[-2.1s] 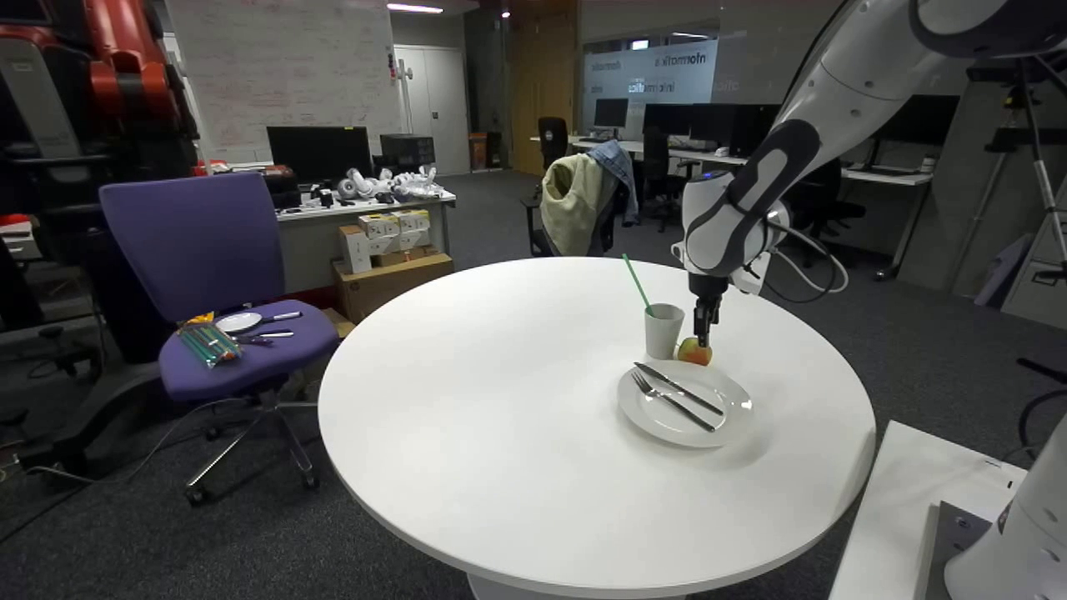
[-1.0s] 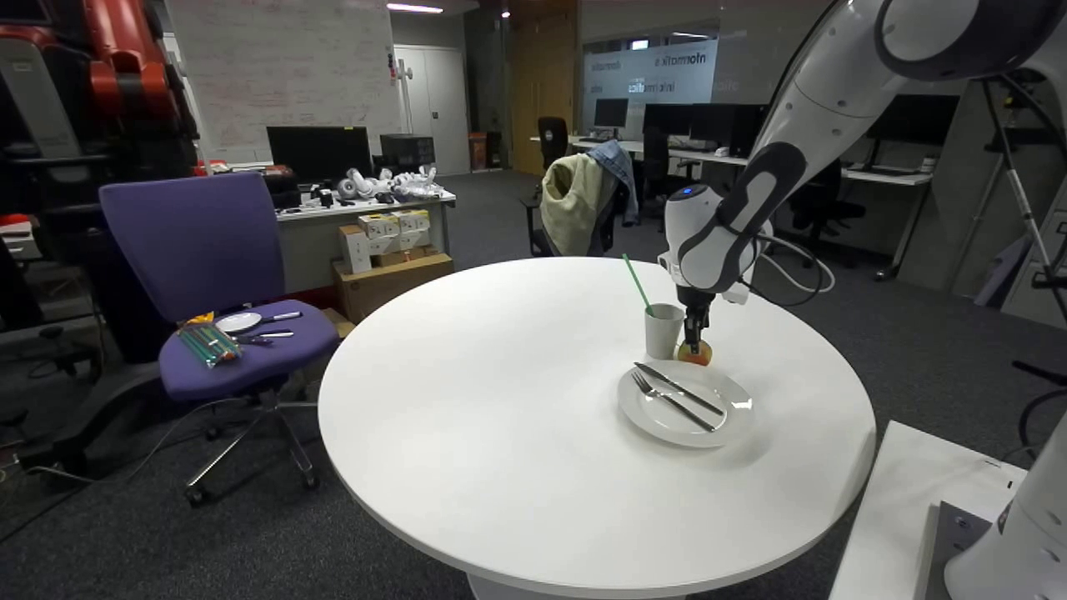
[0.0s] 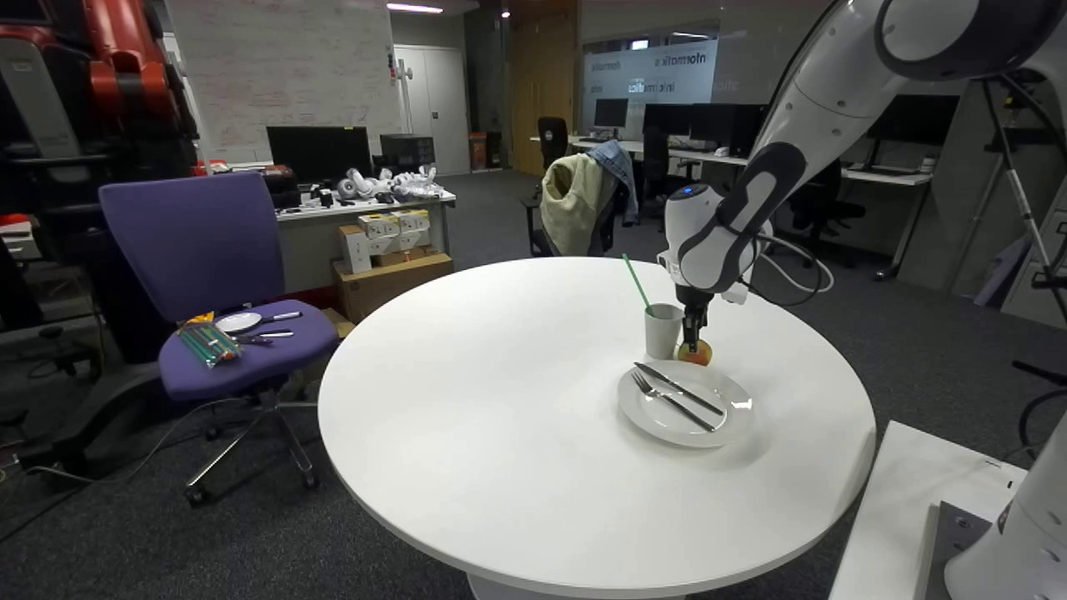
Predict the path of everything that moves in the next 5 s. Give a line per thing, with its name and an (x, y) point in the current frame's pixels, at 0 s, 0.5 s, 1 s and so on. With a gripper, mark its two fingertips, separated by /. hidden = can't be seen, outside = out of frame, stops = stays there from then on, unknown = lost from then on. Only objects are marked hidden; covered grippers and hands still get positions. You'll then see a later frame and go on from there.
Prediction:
red and green apple: (695, 352) (695, 352) (695, 352) (695, 351) (692, 350) (695, 352) (695, 349) (694, 347) (697, 345) (710, 344) (724, 343)
gripper: (701, 325)/(694, 351) (701, 327)/(694, 352) (708, 325)/(698, 349) (706, 326)/(695, 348) (702, 327)/(691, 347) (702, 336)/(691, 355) (703, 344)/(694, 358) (701, 340)/(687, 352) (701, 341)/(686, 351) (715, 341)/(700, 353) (730, 338)/(714, 351)

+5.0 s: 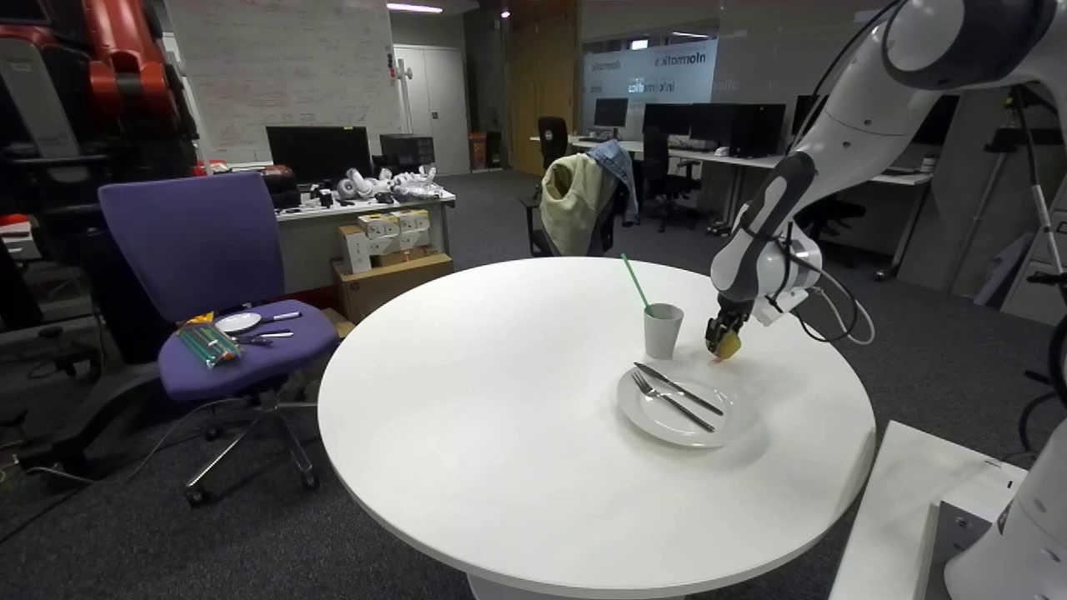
red and green apple: (724, 343) (725, 337) (720, 328) hidden (704, 347) stops
gripper: (730, 338)/(714, 351) (735, 331)/(714, 344) (729, 321)/(707, 334) (719, 317)/(695, 329) (719, 336)/(696, 349) (717, 337)/(695, 349) (721, 333)/(694, 347) (723, 332)/(694, 347) (729, 325)/(700, 337) (746, 310)/(715, 318) (747, 302)/(715, 309)

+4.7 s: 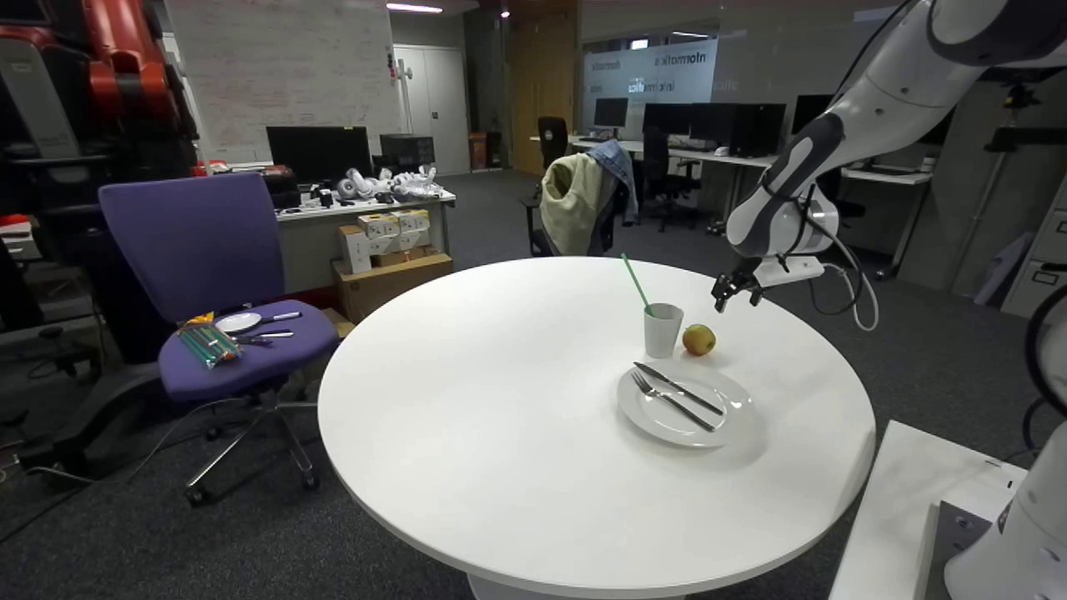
gripper: (752, 304)/(720, 311) (736, 309)/(705, 314) (720, 334)/(686, 332) (721, 336)/(686, 329) (716, 337)/(691, 332) (709, 337)/(698, 335) (705, 335)/(704, 335) (707, 334)/(707, 334) (711, 326)/(711, 326) stops

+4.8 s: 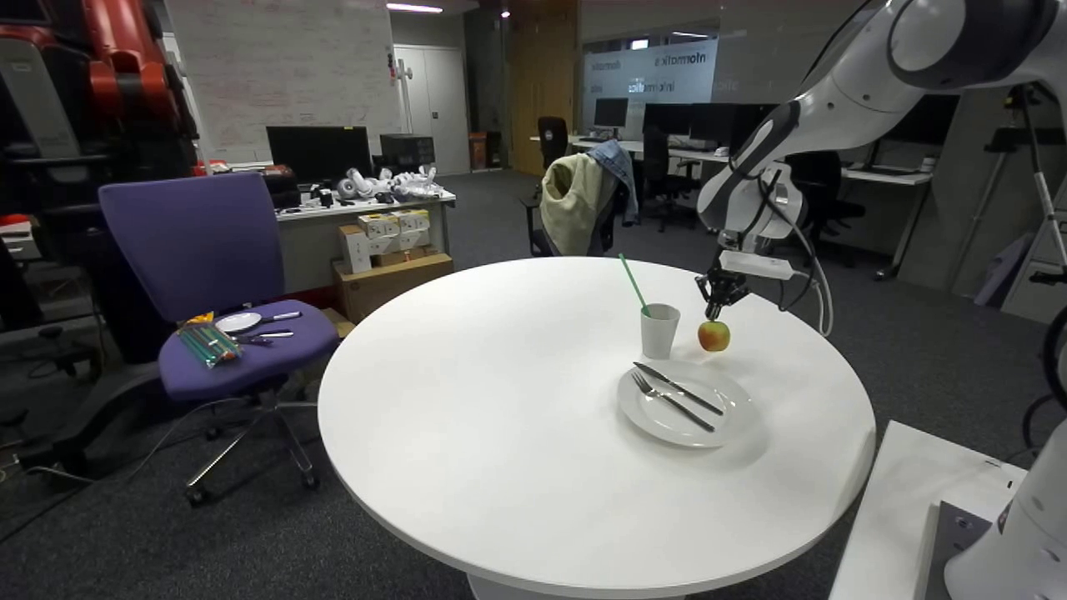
gripper: (711, 319)/(711, 319) (707, 331)/(707, 331) (704, 332)/(704, 332) (711, 332)/(700, 332) (726, 334)/(695, 334) (730, 333)/(694, 332) (733, 315)/(697, 314) (734, 294)/(697, 292) (714, 290)/(679, 277) (714, 283)/(678, 271) (714, 256)/(677, 257)

